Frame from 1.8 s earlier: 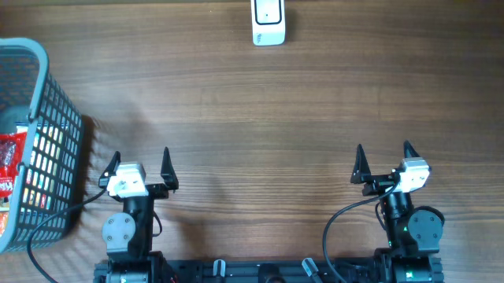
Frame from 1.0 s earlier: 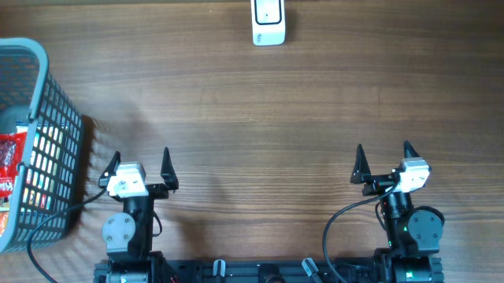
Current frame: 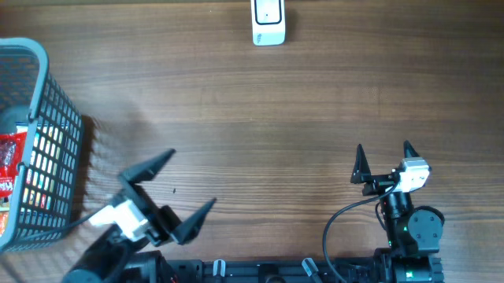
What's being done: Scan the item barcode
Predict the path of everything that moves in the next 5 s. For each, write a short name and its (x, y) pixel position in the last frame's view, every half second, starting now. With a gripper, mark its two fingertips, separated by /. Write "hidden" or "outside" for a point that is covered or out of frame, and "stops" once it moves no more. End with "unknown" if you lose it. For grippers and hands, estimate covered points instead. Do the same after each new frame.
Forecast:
red Hacks candy bag: (9, 164) (9, 164) (9, 164) (9, 164) (9, 164) (9, 162) (9, 160) (11, 158) (13, 156) (80, 145) (163, 131)
robot's left gripper: (177, 152)/(213, 196) outside outside outside outside/(16, 147) (11, 168)/(12, 165) outside outside outside/(4, 138) outside (8, 17)/(8, 17)

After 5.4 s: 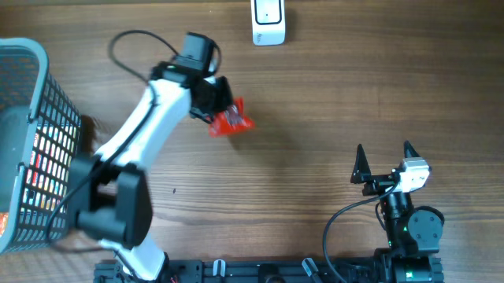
red Hacks candy bag: (230, 119) (222, 125) (214, 130) (207, 134) (231, 132) (234, 133) (239, 133) (242, 133) (237, 136) (233, 141) (239, 129)
robot's left gripper: (222, 103)/(225, 102) (148, 53)/(174, 44) (220, 130)/(220, 130) (213, 107)/(213, 107) (221, 131)/(221, 131) (231, 115)/(231, 115) (244, 99)/(246, 99) (248, 124)/(258, 123) (240, 147)/(241, 147) (245, 112)/(246, 112) (245, 74)/(258, 70)

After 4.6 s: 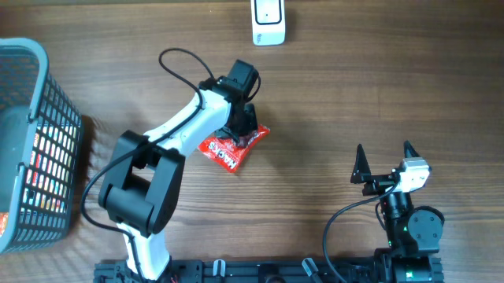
red Hacks candy bag: (233, 141) (240, 126) stops
pale yellow snack bag: (47, 167) (47, 167) (47, 167) (47, 167) (47, 167) (47, 166) (45, 162) (12, 118) (149, 51) (213, 153) (203, 165)
robot's left gripper: (243, 129)/(245, 129) (192, 44)/(226, 32) outside (3, 184)/(20, 147) outside/(4, 119) (25, 206)/(41, 168) (44, 199)/(52, 170) (12, 157)/(12, 157) (74, 34)/(74, 34) (258, 95)/(260, 94) (51, 30)/outside

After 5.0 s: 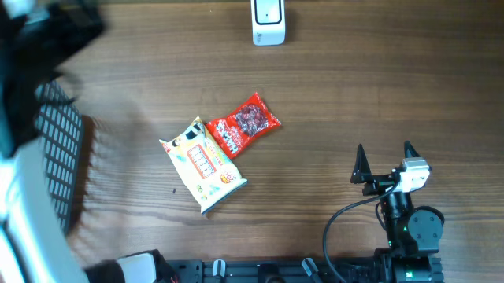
small orange tissue pack: hidden hidden hidden hidden (46, 214) (156, 192) (267, 170) stops
robot's left gripper: (51, 30)/outside outside outside outside/(4, 208) outside (176, 60)/(176, 59) (217, 113)/(257, 108) outside outside outside outside

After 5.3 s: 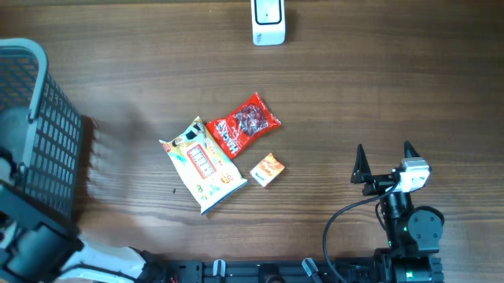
small orange tissue pack: (267, 170) (267, 170) (267, 170) (267, 170) (267, 170) (267, 170) (267, 170) (267, 170) (266, 170) (260, 171) (255, 145)
small teal tissue pack: hidden hidden (243, 144) (242, 159) (242, 159) (242, 159) (242, 159) (242, 159) (241, 158) (240, 157) (245, 161)
robot's left gripper: outside (49, 37)/(49, 36) (225, 121)/(264, 119) (93, 152)/(138, 128) (154, 191)/(192, 173) stops
robot's right gripper: (361, 145)/(404, 143) (361, 145)/(404, 143) (361, 145)/(404, 143) (361, 145)/(404, 143) (347, 151)/(360, 148) (335, 147)/(354, 163) (274, 165)/(303, 182) (258, 164)/(288, 179) (270, 168)/(279, 174) (265, 175)/(267, 176) (278, 139)/(279, 139)

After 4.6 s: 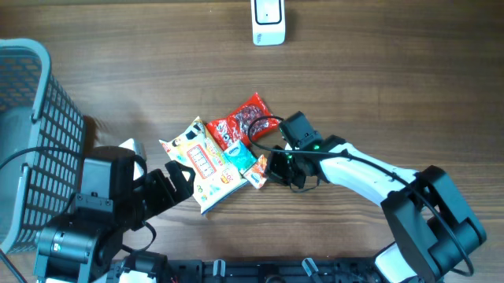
small orange tissue pack: (259, 171) (255, 141) (267, 133) (295, 142) (322, 152) (329, 167) (331, 180) hidden hidden (325, 181) (321, 182)
small teal tissue pack: (239, 156) (245, 161) stops
robot's right gripper: (265, 176)/(266, 176) (277, 135)/(277, 135) (269, 127)/(269, 127) (321, 158)/(345, 165) (314, 117)/(329, 117) (328, 170)/(343, 171) (321, 192)/(343, 194) (311, 183)/(311, 183) (331, 117)/(366, 127) (313, 167)/(329, 175) (328, 178)/(339, 182)

